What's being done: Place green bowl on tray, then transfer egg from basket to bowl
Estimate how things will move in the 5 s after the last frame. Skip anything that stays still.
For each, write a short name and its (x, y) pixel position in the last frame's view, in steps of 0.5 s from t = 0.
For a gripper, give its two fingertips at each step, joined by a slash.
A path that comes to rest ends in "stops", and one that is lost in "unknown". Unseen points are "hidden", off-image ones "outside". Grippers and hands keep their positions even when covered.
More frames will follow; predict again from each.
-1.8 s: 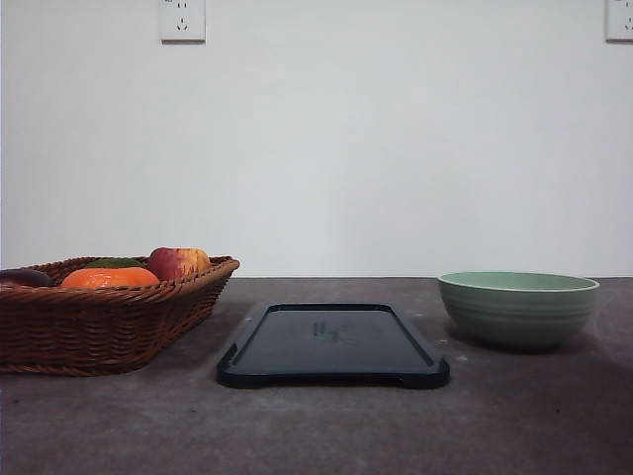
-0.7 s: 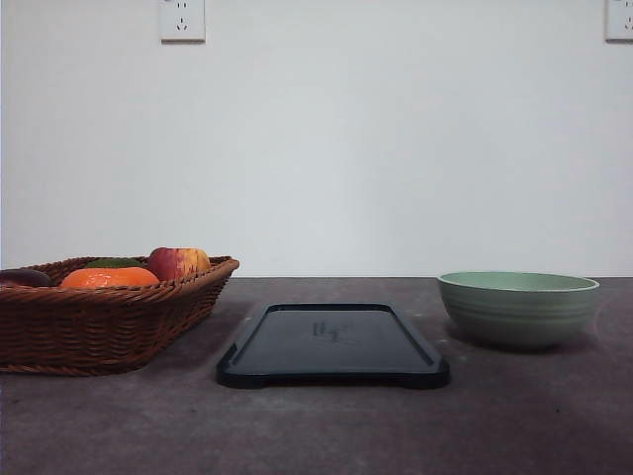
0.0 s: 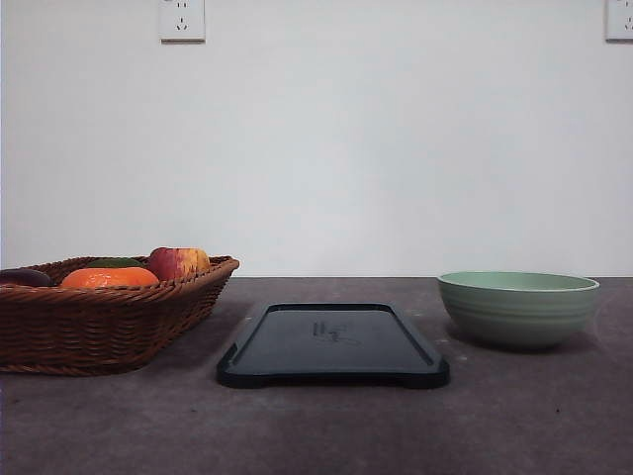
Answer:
green bowl: (518, 310) (518, 310) (518, 310) (518, 310) (518, 310) (521, 309) (493, 267) (383, 253) (322, 278) (321, 304) (320, 305)
robot's right gripper: outside outside outside (587, 204)/outside (566, 263)/(601, 273) (583, 296)/(583, 296) (573, 250)/(573, 250) (422, 232)/(422, 232) (370, 270)/(370, 270) (360, 276)/(381, 281) (356, 199)/(375, 204)

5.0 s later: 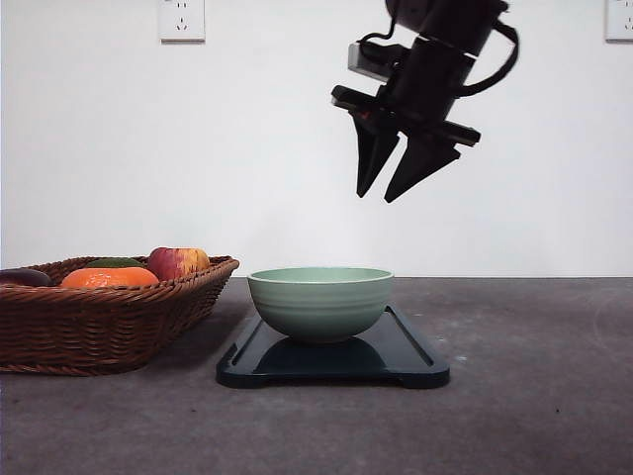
brown egg: hidden hidden hidden hidden hidden hidden hidden hidden hidden (117, 204) (209, 169)
robot's left gripper: outside outside outside/(7, 64) (67, 171)/(105, 159) (97, 244)/(134, 241) (97, 281)/(132, 280) (95, 303)/(131, 303) (100, 314)/(129, 314) (103, 314)/(126, 314) (101, 251)/(125, 250) (220, 181)/(241, 173)
robot's right gripper: (356, 199)/(375, 204) (403, 182)/(423, 187) (524, 191)/(548, 195) (545, 183)/(570, 187) stops

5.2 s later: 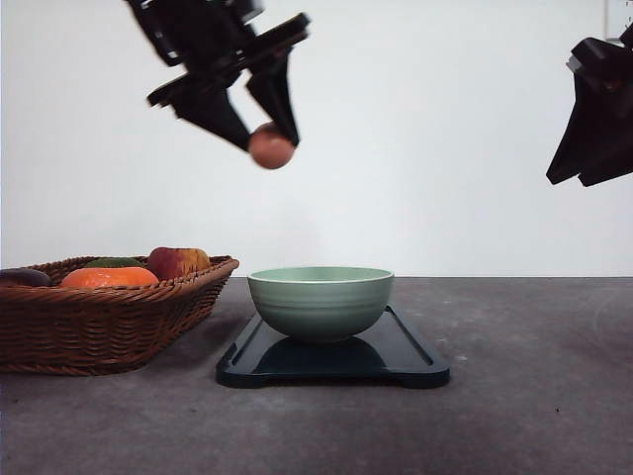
brown egg: (271, 146) (297, 213) (313, 252) hidden hidden hidden hidden hidden hidden hidden hidden
robot's left gripper: (272, 154)/(292, 146) (315, 213)/(337, 208) (324, 269)/(347, 266) (327, 310)/(351, 310) (324, 315)/(357, 318) (318, 300)/(360, 303) (311, 231)/(351, 226) (233, 164)/(271, 151) (112, 161)/(155, 145) (9, 187)/(54, 173) (18, 177)/(19, 177)
robot's right gripper: (545, 183)/(569, 186) (543, 180)/(567, 183) (542, 178)/(566, 181) (542, 178)/(566, 181) (542, 178)/(566, 181) (542, 178)/(566, 181) (542, 178)/(566, 181) (541, 176)/(565, 179) (535, 173)/(559, 177) (536, 174)/(559, 177) (541, 173)/(542, 173)

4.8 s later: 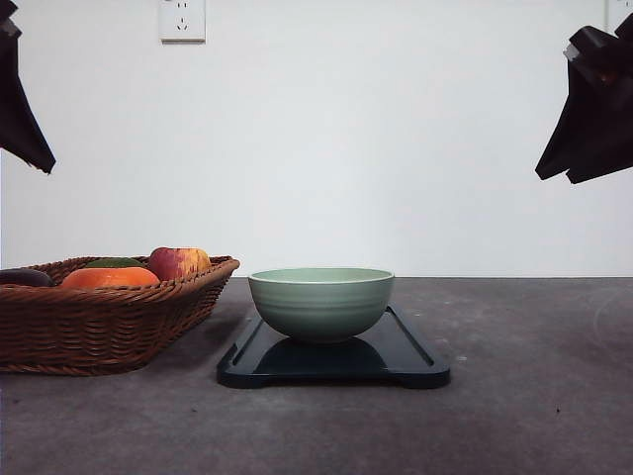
robot's left gripper: (3, 181)/(35, 172) (18, 177)/(19, 177) outside outside outside stops
robot's right gripper: (537, 178)/(553, 181) (541, 172)/(542, 172) (541, 171)/(542, 172) (541, 171)/(542, 172) (541, 171)/(542, 172) (541, 171)/(542, 172) (597, 138)/(598, 138) outside outside stops

